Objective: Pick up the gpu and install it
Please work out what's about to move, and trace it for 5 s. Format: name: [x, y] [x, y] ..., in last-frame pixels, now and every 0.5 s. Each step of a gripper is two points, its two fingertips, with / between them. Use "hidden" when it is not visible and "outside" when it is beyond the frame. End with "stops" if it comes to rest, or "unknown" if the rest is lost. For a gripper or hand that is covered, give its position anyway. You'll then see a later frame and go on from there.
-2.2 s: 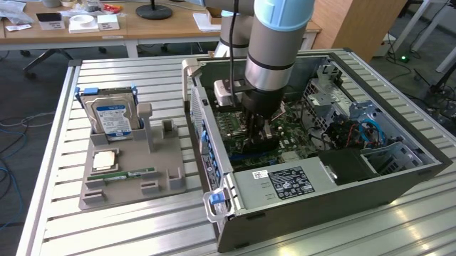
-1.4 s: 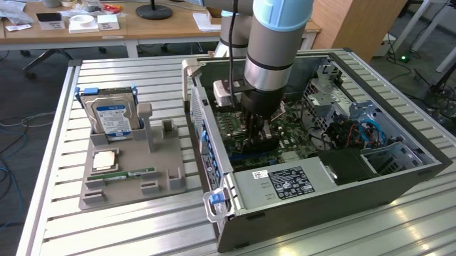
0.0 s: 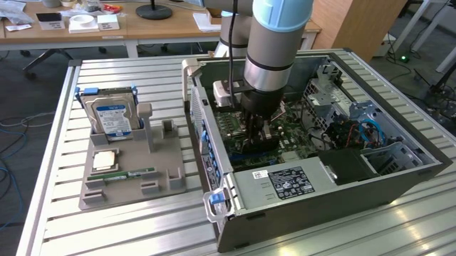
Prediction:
gripper: [247, 140]/[249, 145] [247, 140]/[249, 145] [247, 140]/[249, 145] [246, 140]/[249, 145] [246, 136]/[250, 148] [245, 134]/[251, 150] [245, 132]/[252, 148] [247, 127]/[253, 143] [248, 121]/[255, 137] [250, 115]/[257, 131] [251, 109]/[259, 125]

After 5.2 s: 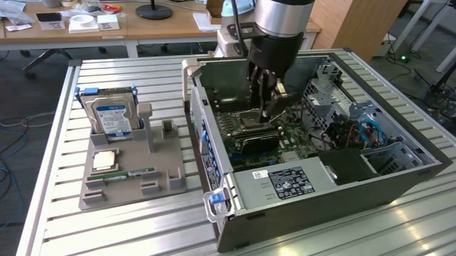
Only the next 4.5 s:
gripper: [252, 106]/[260, 123] [253, 103]/[261, 119] [253, 103]/[261, 119] [253, 103]/[261, 119] [253, 103]/[261, 119] [254, 106]/[260, 117] [255, 109]/[258, 115] stops

